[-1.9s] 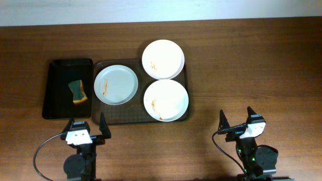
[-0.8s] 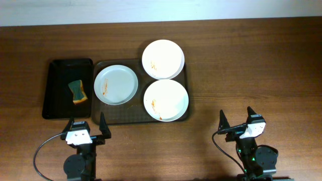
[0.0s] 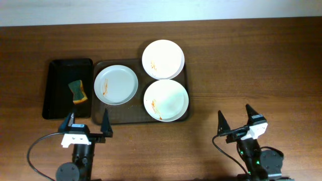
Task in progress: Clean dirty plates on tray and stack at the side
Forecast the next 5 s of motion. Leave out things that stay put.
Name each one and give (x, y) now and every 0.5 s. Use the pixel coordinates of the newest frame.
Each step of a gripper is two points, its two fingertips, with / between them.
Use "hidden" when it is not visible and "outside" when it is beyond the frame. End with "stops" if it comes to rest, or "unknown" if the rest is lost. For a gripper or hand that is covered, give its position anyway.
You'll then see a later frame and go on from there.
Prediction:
robot's left gripper: (76, 111)/(106, 112) (62, 70)/(95, 70) (60, 37)/(92, 38) (37, 23)/(71, 21) (35, 67)/(61, 57) (39, 71)/(59, 63) (41, 72)/(61, 63) (67, 95)/(79, 89) (68, 91)/(78, 86) (69, 90)/(79, 85) (73, 90)/(81, 86)
robot's right gripper: (219, 112)/(243, 105) (222, 82)/(248, 76) (218, 64)/(243, 63) (178, 63)/(199, 60) (137, 65)/(149, 63) (134, 80)/(142, 79) (136, 83)/(136, 83) stops

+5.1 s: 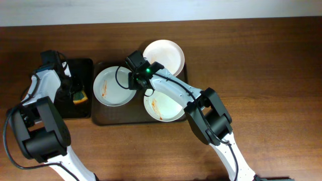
green and yellow sponge: (77, 92) (77, 92) (91, 80) (105, 84) (110, 91) (109, 90) (108, 89) (108, 95) (107, 96) (106, 79) (110, 81)
pale blue plate: (115, 86) (114, 87) (117, 86) (119, 86) (119, 88) (118, 89) (117, 90) (117, 93) (118, 91) (117, 79) (116, 82)
robot's left gripper: (73, 90)/(81, 86) (78, 91)/(78, 91) (85, 72)/(85, 72) (106, 81)/(106, 81) (115, 81)/(115, 81) (122, 85)/(122, 85) (105, 87)/(105, 87) (114, 82)/(114, 82) (107, 103)/(107, 103) (108, 72)/(108, 72) (110, 74)/(110, 74)

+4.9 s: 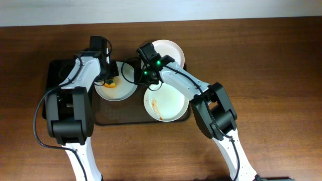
green and yellow sponge: (110, 80) (112, 83) (107, 91) (108, 90) (108, 73) (102, 56) (100, 60) (98, 64) (98, 63) (99, 61) (103, 59)
pale blue plate: (116, 81) (116, 83) (115, 88) (115, 88) (116, 87) (122, 82) (128, 67) (135, 52) (152, 58) (195, 72) (217, 81)
robot's left gripper: (110, 74)/(110, 74) (113, 76)/(113, 76) (108, 81)/(108, 81) (120, 85)/(120, 85) (110, 82)/(110, 82) (95, 52)/(95, 52) (98, 60)/(98, 60) (98, 61)/(98, 61) (99, 59)/(99, 59) (98, 56)/(98, 56) (105, 55)/(105, 55)
robot's right gripper: (137, 82)/(137, 82) (136, 83)/(136, 84) (135, 84)/(135, 84) (135, 85)/(135, 85) (136, 86)/(136, 86) (147, 76)/(147, 76) (157, 69)/(158, 69) (155, 62)/(155, 62) (158, 62)/(158, 62) (229, 70)/(229, 70) (232, 88)/(235, 91)

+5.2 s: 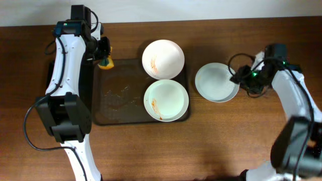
green and yellow sponge: (106, 59) (108, 59) (108, 59) (108, 59) (108, 58) (108, 58) (108, 58) (109, 63) (111, 74) (114, 85) (119, 95)
pale green plate: (166, 100) (166, 100) (166, 100) (161, 100) (159, 101) (159, 101) (147, 100) (131, 97) (128, 94) (126, 92) (125, 91)
robot's left gripper: (106, 54)/(106, 54) (109, 54)/(109, 54) (109, 54)/(109, 54) (109, 54)/(109, 54) (109, 54)/(109, 54) (109, 53)/(109, 53) (109, 53)/(109, 53) (109, 55)/(109, 55) (111, 73)/(111, 73) (118, 89)/(118, 89) (108, 84)/(108, 84)
robot's right gripper: (228, 79)/(237, 85) (182, 96)/(190, 96) (182, 99)/(190, 99) (180, 102)/(182, 102) (173, 103)/(181, 104) (178, 100)/(183, 100) (161, 92)/(161, 92) (150, 96)/(157, 97) (150, 94)/(150, 94) (146, 93)/(147, 94) (145, 93)/(145, 94)

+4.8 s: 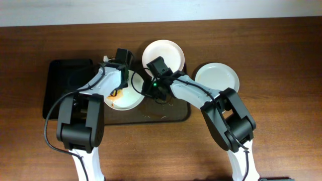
green and yellow sponge: (115, 92) (125, 99) (118, 97) (117, 95) (125, 87) (117, 90) (126, 97) (124, 93) (121, 88) (117, 87) (107, 97)
pale green plate: (124, 90) (126, 93) (125, 92) (127, 90) (129, 85) (125, 90) (126, 91) (124, 90) (123, 90) (120, 91) (116, 99)
robot's left gripper: (108, 84)/(108, 84) (129, 97)/(129, 97) (110, 80)/(110, 80) (118, 103)/(118, 103) (130, 78)/(130, 78) (112, 86)/(112, 86) (131, 91)/(131, 91) (110, 84)/(110, 84) (134, 86)/(134, 86) (111, 84)/(111, 84) (109, 90)/(109, 90)
robot's right gripper: (145, 94)/(145, 94) (147, 93)/(147, 93) (146, 91)/(146, 91) (147, 92)/(147, 92) (149, 90)/(150, 90) (146, 93)/(146, 93) (148, 88)/(148, 88) (144, 89)/(144, 89) (146, 88)/(146, 88) (142, 90)/(142, 90) (136, 86)/(142, 87)

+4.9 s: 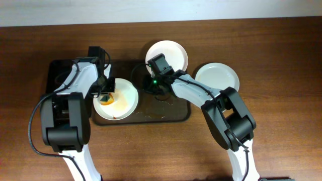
green and yellow sponge: (107, 98) (110, 95) (113, 77) (116, 63) (118, 79) (117, 79) (117, 79) (115, 78) (112, 74) stops
pale green plate: (116, 99) (119, 97) (125, 96) (143, 83) (169, 66) (187, 72) (205, 77) (216, 81) stops
pinkish white plate: (167, 60) (169, 60) (171, 60) (171, 60) (171, 60) (171, 60) (171, 60) (171, 61) (171, 61) (161, 73) (149, 85)
dark brown tray: (141, 92) (144, 88) stops
robot's left gripper: (107, 93)/(107, 93) (113, 85)/(113, 85) (120, 69)/(120, 69) (115, 54)/(115, 54) (119, 82)/(119, 82) (119, 81)/(119, 81) (118, 76)/(118, 76) (116, 70)/(116, 70) (112, 67)/(112, 67) stops
robot's right gripper: (142, 88)/(144, 89) (141, 92)/(141, 92) (142, 94)/(142, 94) (174, 83)/(175, 83) (189, 70)/(189, 70) (193, 72)/(193, 72) (242, 80)/(242, 81) (215, 67)/(228, 72) (163, 73)/(170, 75) (143, 100)/(148, 101) (161, 74)/(173, 74)

